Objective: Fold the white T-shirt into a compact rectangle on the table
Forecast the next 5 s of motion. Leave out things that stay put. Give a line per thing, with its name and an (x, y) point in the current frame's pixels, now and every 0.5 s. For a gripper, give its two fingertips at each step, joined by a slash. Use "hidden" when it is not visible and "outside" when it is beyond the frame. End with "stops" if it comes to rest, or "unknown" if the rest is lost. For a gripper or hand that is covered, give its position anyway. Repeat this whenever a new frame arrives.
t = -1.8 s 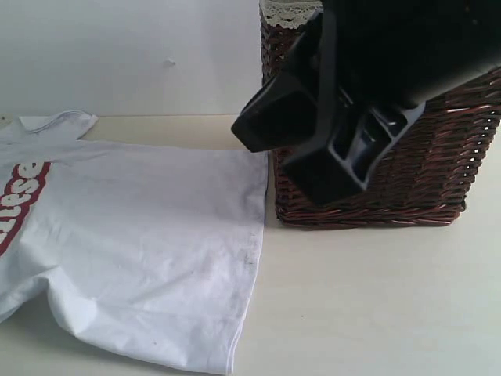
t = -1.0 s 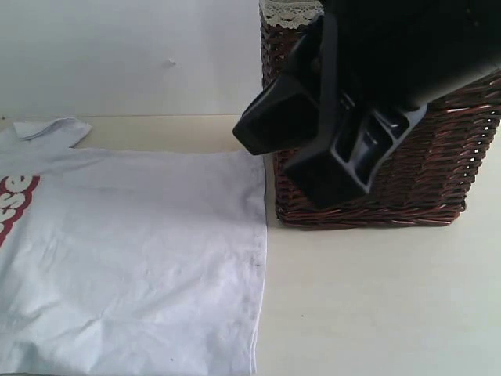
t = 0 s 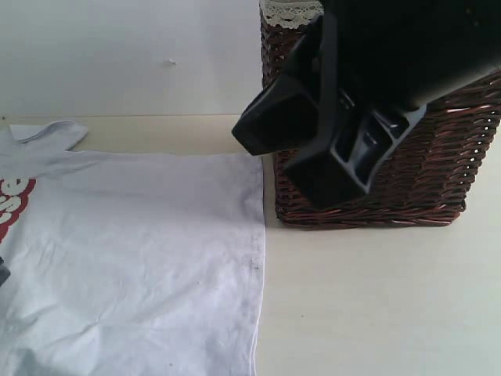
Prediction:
robot's left gripper: outside/(16, 275) outside/(11, 357) outside outside outside outside outside outside outside outside outside
robot's right gripper: (243, 141)/(250, 129) (243, 141)/(250, 129) (243, 141)/(250, 129) (244, 144)/(251, 132) (234, 195)/(241, 184) (231, 199)/(238, 188) (228, 200)/(235, 190) (226, 208)/(233, 198) (227, 211)/(234, 200) (230, 217)/(237, 206) (230, 219)/(237, 208)

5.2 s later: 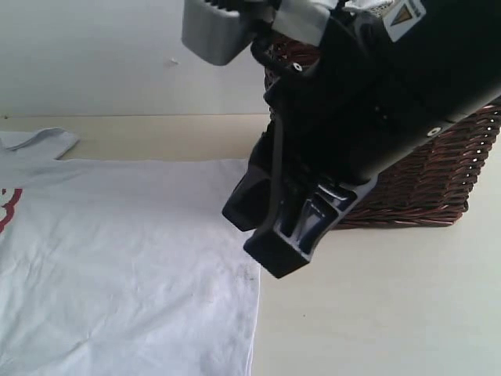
white T-shirt with red lettering: (111, 262) (110, 263) (93, 260) (87, 257) (86, 257) (90, 262) (95, 267) stops
robot's right gripper: (232, 221)/(238, 210) (231, 222)/(238, 211) (231, 222)/(238, 211) (224, 244)/(244, 202) (200, 267)/(226, 221) (200, 278)/(226, 231) (203, 281)/(224, 231) (173, 263)/(195, 213) (210, 289)/(216, 244) (217, 286)/(221, 246) (221, 275)/(224, 235)

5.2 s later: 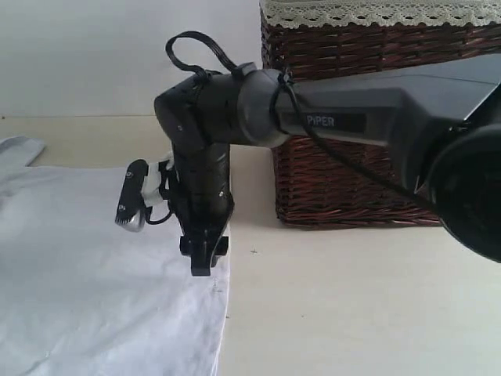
robot's right gripper: (207, 268)/(211, 227) (218, 285)/(220, 246) (224, 267)/(224, 264) (202, 242)/(203, 239) (212, 271)/(215, 226) (216, 293)/(220, 249) (218, 275)/(219, 272) (219, 272)/(220, 270) (200, 255)/(201, 252) (205, 260)/(205, 258) (208, 263)/(209, 261)

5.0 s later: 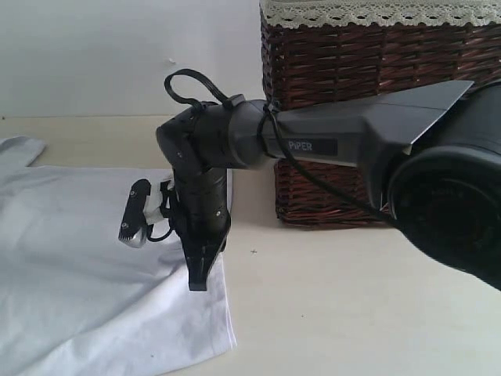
white T-shirt with red lettering: (99, 263) (99, 262) (100, 260) (101, 239) (110, 180) (125, 194) (164, 210) (191, 227) (207, 222) (220, 219) (227, 246)
robot's right gripper: (208, 263)/(209, 261) (209, 264)/(209, 261) (209, 262)/(209, 260) (210, 185)/(210, 182) (201, 115)/(202, 112) (232, 111)/(234, 108) (312, 125)/(314, 120) (399, 124)/(400, 119) (436, 189)/(437, 184) outside outside

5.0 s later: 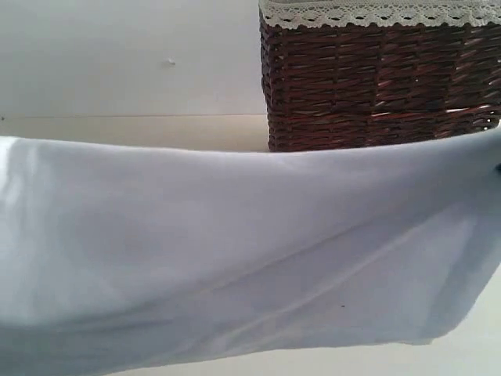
white T-shirt with red lettering: (227, 246) (184, 255) (179, 262) (175, 267) (175, 267) (176, 275) (179, 305) (179, 305) (179, 307) (180, 313) (184, 319)
robot's left gripper: outside outside outside outside (24, 263)/(24, 263) (44, 348)/(45, 348) outside outside (2, 232)/(3, 232) (8, 224)/(8, 224) (4, 229)/(5, 229)
robot's right gripper: outside (418, 182)/(420, 178) (355, 146)/(371, 118) (350, 155)/(364, 135) (335, 188)/(336, 188) (334, 188)/(334, 188) (330, 205)/(330, 205) (311, 220)/(311, 219) (294, 269)/(294, 268) (325, 332)/(325, 331) (348, 360)/(348, 360)

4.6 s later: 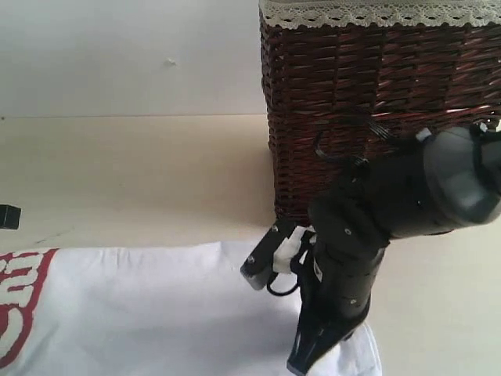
white T-shirt with red lettering: (180, 314) (185, 319) (190, 321) (194, 317) (194, 317) (194, 318) (192, 319) (191, 313) (188, 306) stops
robot's left gripper: (7, 225)/(8, 225) (4, 231)/(5, 231) (12, 259)/(12, 259) (20, 262)/(52, 271) outside outside outside (16, 292)/(25, 341) (3, 202)/(29, 246) outside/(8, 348) outside
robot's right gripper: (330, 342)/(330, 341) (342, 343)/(342, 343) (361, 308)/(361, 308) (327, 243)/(327, 243) (334, 184)/(334, 183) (334, 189)/(334, 189) (333, 189)/(333, 189) (333, 189)/(333, 189) (332, 188)/(333, 188) (335, 192)/(335, 191) (336, 194)/(336, 194)

